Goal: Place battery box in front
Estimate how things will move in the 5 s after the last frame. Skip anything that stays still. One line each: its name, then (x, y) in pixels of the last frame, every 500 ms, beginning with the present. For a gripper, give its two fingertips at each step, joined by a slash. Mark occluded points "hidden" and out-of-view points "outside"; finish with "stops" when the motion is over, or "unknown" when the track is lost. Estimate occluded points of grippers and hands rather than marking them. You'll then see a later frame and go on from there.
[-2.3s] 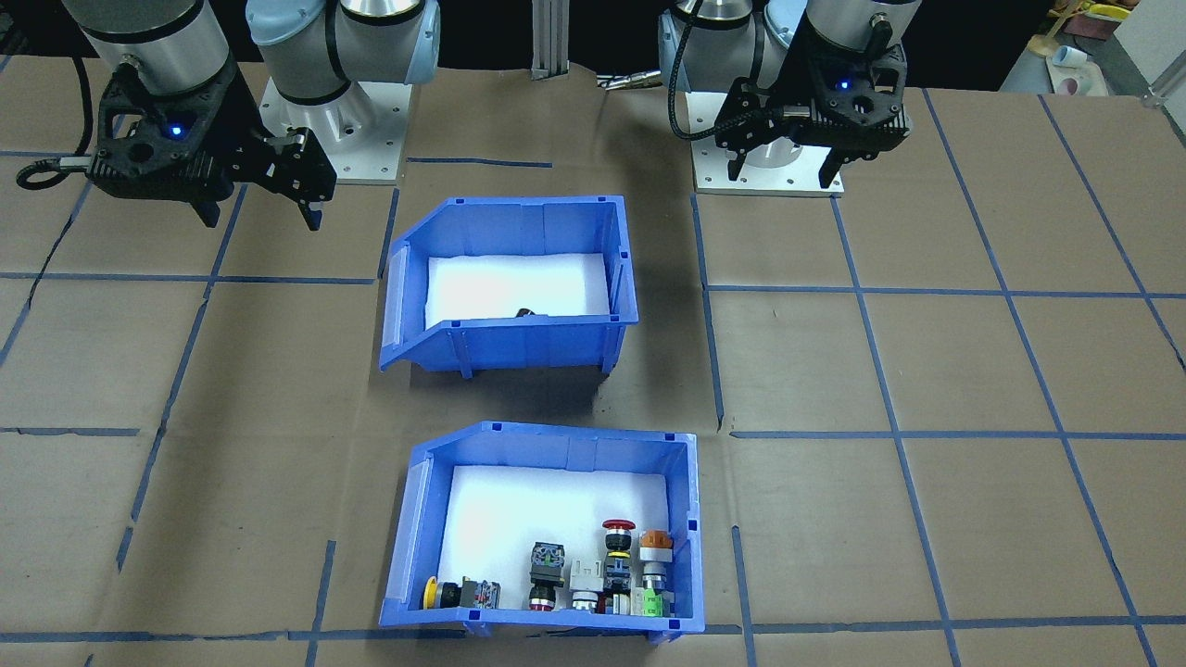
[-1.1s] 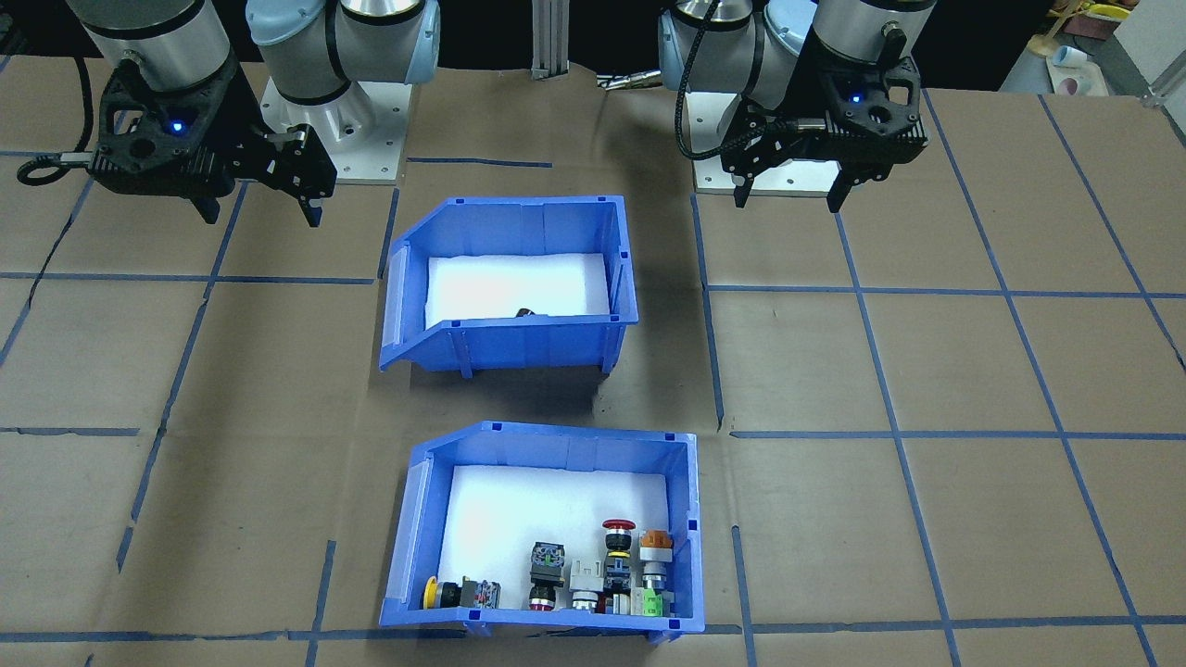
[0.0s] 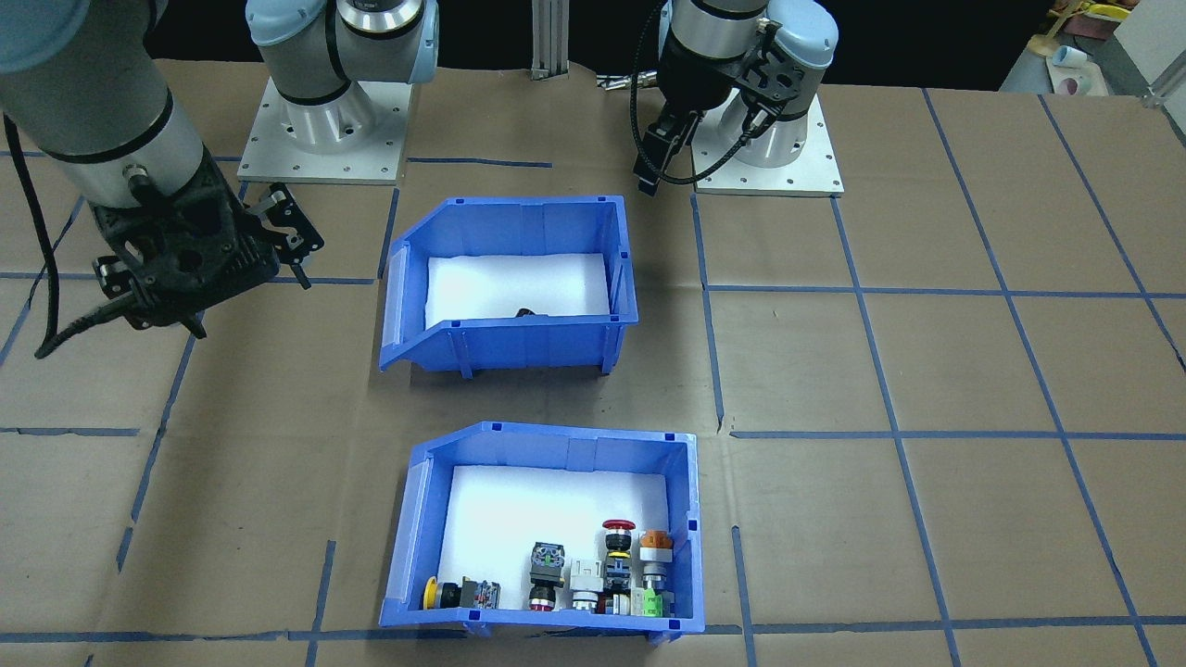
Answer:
blue bin with black batteries: (512, 285) (512, 285) (512, 285) (512, 285) (512, 285) (534, 273) (564, 257) (594, 240) (654, 272) (715, 307) (690, 416)
blue bin with colorful push buttons: (547, 530) (547, 530) (547, 530) (547, 530) (547, 530) (537, 538) (524, 549) (511, 561) (359, 550) (196, 538) (152, 480)
left gripper: (200, 337)/(306, 287) (330, 428)/(391, 378) (440, 491)/(467, 442) (502, 492)/(520, 446) (565, 493)/(574, 449) (572, 497)/(578, 461) (561, 502)/(564, 475) (549, 507)/(551, 490) (376, 495)/(382, 479) (190, 481)/(199, 466) (123, 418)/(133, 405)
right gripper: (647, 193)/(678, 157) (595, 215)/(616, 177) (557, 230)/(569, 193) (550, 230)/(558, 200) (543, 230)/(548, 208) (557, 219)/(561, 201) (579, 204)/(583, 191) (601, 190)/(604, 180) (658, 220)/(662, 210) (719, 254)/(723, 243) (702, 360)/(706, 346)

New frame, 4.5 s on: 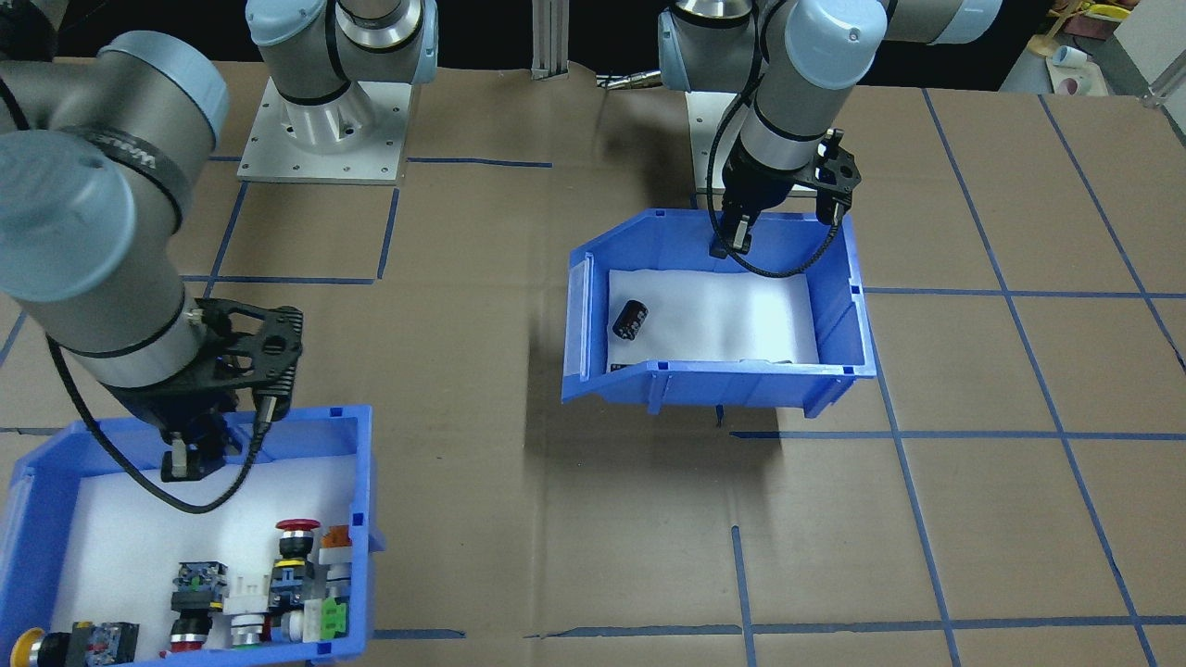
blue bin with black batteries: (719, 309) (688, 423) (644, 518) (568, 570) (548, 573) (535, 570) stops
blue bin with colorful push buttons: (187, 537) (150, 476) (127, 428) (138, 410) (174, 369) (213, 326) (258, 305) (306, 298) (357, 292) (444, 300) (497, 307)
left gripper: (180, 480)/(189, 465) (120, 414)/(130, 402) (84, 363)/(95, 352) (103, 345)/(114, 335) (151, 304)/(160, 294) (201, 259)/(209, 250) (258, 239)/(264, 229) (317, 232)/(322, 223) (379, 227)/(382, 218) (464, 239)/(465, 230) (513, 247)/(514, 234)
right gripper: (723, 256)/(726, 245) (701, 366)/(705, 352) (662, 459)/(666, 443) (583, 511)/(587, 494) (564, 517)/(568, 501) (553, 517)/(557, 502) (547, 521)/(551, 499) (544, 526)/(550, 494) (545, 520)/(557, 479) (601, 359)/(673, 345) (649, 248)/(756, 251)

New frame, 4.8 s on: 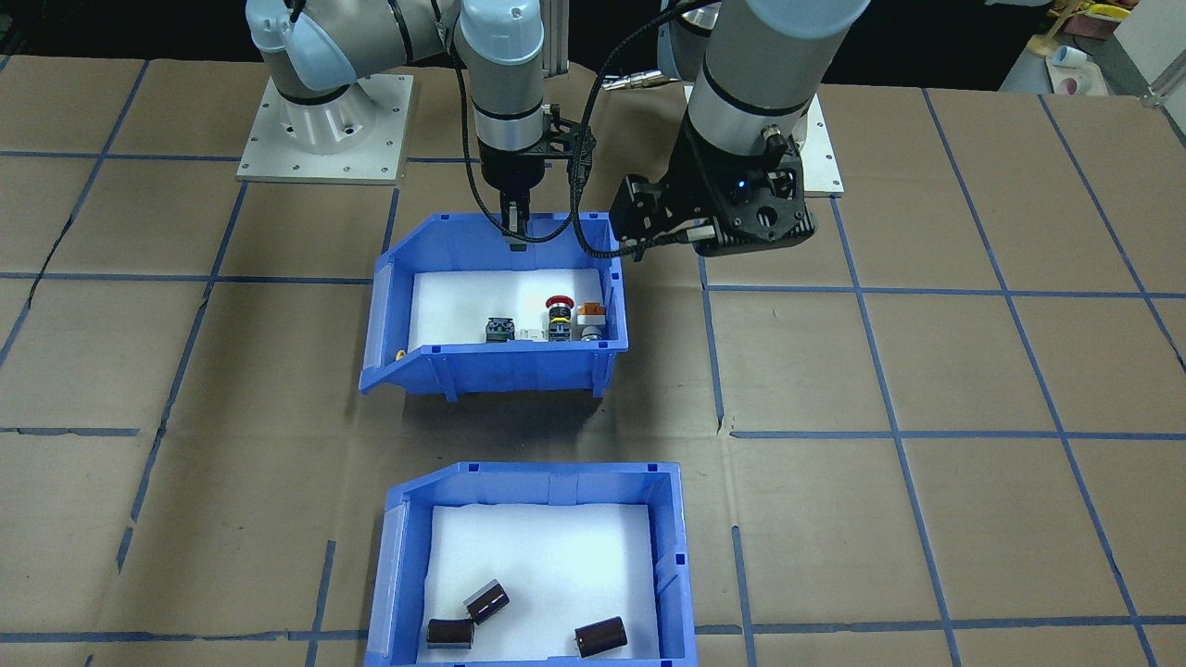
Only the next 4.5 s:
left gripper: (517, 246)/(517, 237) (508, 249)/(509, 228) (498, 252)/(501, 220) (452, 254)/(471, 213) (361, 255)/(416, 210) (285, 255)/(366, 228) (218, 254)/(320, 252) (212, 258)/(315, 260) (205, 262)/(310, 268) (200, 265)/(306, 274)
right gripper: (636, 259)/(745, 261) (672, 228)/(775, 234) (708, 197)/(805, 207) (733, 181)/(826, 192) (744, 184)/(837, 191) (744, 187)/(836, 193) stops

